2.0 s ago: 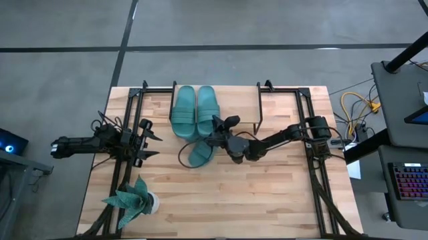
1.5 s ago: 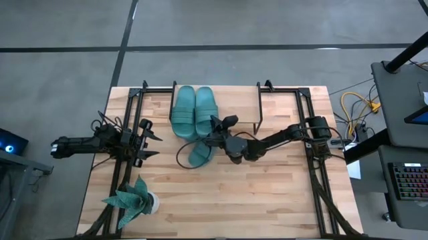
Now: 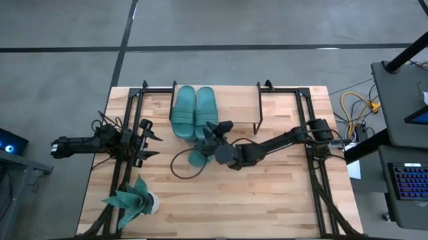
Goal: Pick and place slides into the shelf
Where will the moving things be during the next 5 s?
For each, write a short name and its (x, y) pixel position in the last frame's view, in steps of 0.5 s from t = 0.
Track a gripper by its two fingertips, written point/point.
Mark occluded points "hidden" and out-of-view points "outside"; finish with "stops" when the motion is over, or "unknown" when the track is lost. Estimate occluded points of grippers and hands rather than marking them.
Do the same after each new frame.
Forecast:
robot's right gripper: (204, 127)/(207, 122) (206, 132)/(209, 128) (216, 177)/(216, 173) (243, 168)/(243, 165) (245, 167)/(245, 164) (242, 171)/(242, 167) (223, 171)/(222, 163) (221, 161)/(221, 153) (221, 155)/(222, 147) (218, 151)/(220, 143) (216, 151)/(218, 143)

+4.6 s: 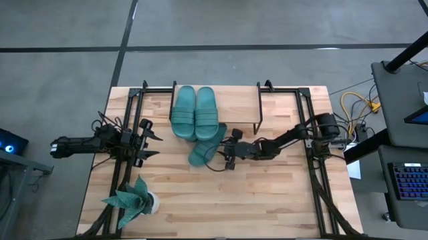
teal slide sandal: (208, 145) (207, 145) (206, 144) (210, 143) (212, 145) (211, 155) (216, 156) (221, 155) stops
robot's left gripper: (163, 142)/(160, 152) (163, 142)/(160, 152) (163, 142)/(160, 152) (163, 142)/(160, 152) (163, 142)/(160, 152) (162, 141)/(160, 152) (165, 143)/(164, 154) (164, 147)/(164, 157) (176, 152)/(175, 162) (187, 153)/(186, 162) (199, 150)/(198, 159)
robot's right gripper: (217, 150)/(219, 143) (216, 151)/(218, 143) (211, 154)/(212, 146) (210, 151)/(211, 150) (211, 153)/(211, 152) (211, 163)/(211, 163) (217, 165)/(217, 165) (221, 164)/(221, 164) stops

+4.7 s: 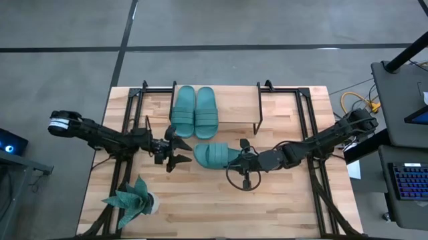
teal slide sandal: (223, 157) (223, 157) (223, 157) (223, 157) (222, 156) (219, 168) (212, 171) (211, 171) (210, 173) (209, 175) (212, 170)
robot's left gripper: (193, 150)/(193, 159) (200, 151)/(199, 160) (204, 154)/(203, 162) (203, 159)/(203, 160) (202, 160)/(202, 160) (197, 166)/(197, 167) (185, 169)/(185, 170) stops
robot's right gripper: (223, 166)/(223, 166) (224, 166)/(224, 166) (224, 166)/(224, 165) (223, 165)/(223, 164) (227, 163)/(227, 160) (244, 177)/(243, 173) (259, 200)/(258, 195) (246, 192)/(249, 182) (237, 183)/(239, 173) (234, 180)/(235, 174) (234, 177)/(235, 174)

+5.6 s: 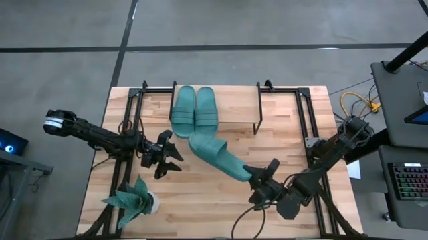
teal slide sandal: (218, 155) (230, 140) (227, 129) (240, 107) (250, 83) (244, 77) (238, 82) (240, 97) (241, 103) (245, 105) (247, 107)
robot's left gripper: (182, 161)/(181, 169) (181, 153)/(180, 162) stops
robot's right gripper: (242, 169)/(243, 167) (247, 159)/(248, 157) (244, 148)/(246, 146) (246, 136)/(247, 133) (262, 105)/(264, 102) (252, 93)/(254, 91) (249, 95)/(251, 93) (251, 109)/(252, 107) (250, 117)/(252, 115) (254, 119)/(255, 117) (255, 120)/(256, 118)

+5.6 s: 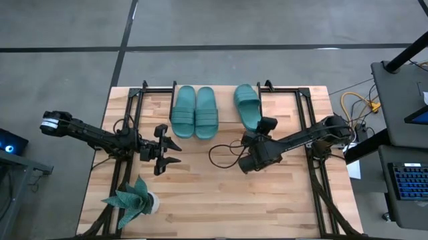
robot's right gripper: (257, 126)/(258, 122) (253, 132)/(257, 124) (254, 139)/(258, 130) (252, 152)/(254, 142) (252, 156)/(252, 145) (262, 150)/(263, 139) (260, 136)/(263, 127) (243, 122)/(244, 113) (244, 108)/(244, 99) (244, 105)/(244, 96) (245, 103)/(245, 95)

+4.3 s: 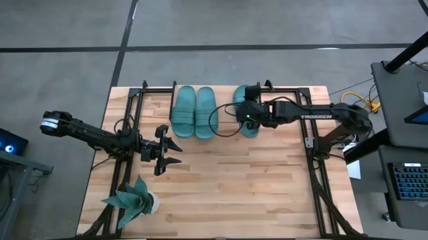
teal slide sandal: (246, 110) (246, 110) (246, 111) (241, 105) (235, 100) (229, 94) (228, 93) (227, 94) stops
robot's right gripper: (244, 106)/(244, 97) (245, 103)/(245, 95) (245, 100)/(245, 98) (242, 92)/(242, 92) (239, 89)/(239, 89) (231, 83)/(231, 83) (229, 82)/(230, 81) (228, 84)/(228, 83) (226, 84)/(226, 84) (224, 88)/(224, 86) (224, 91)/(225, 86)

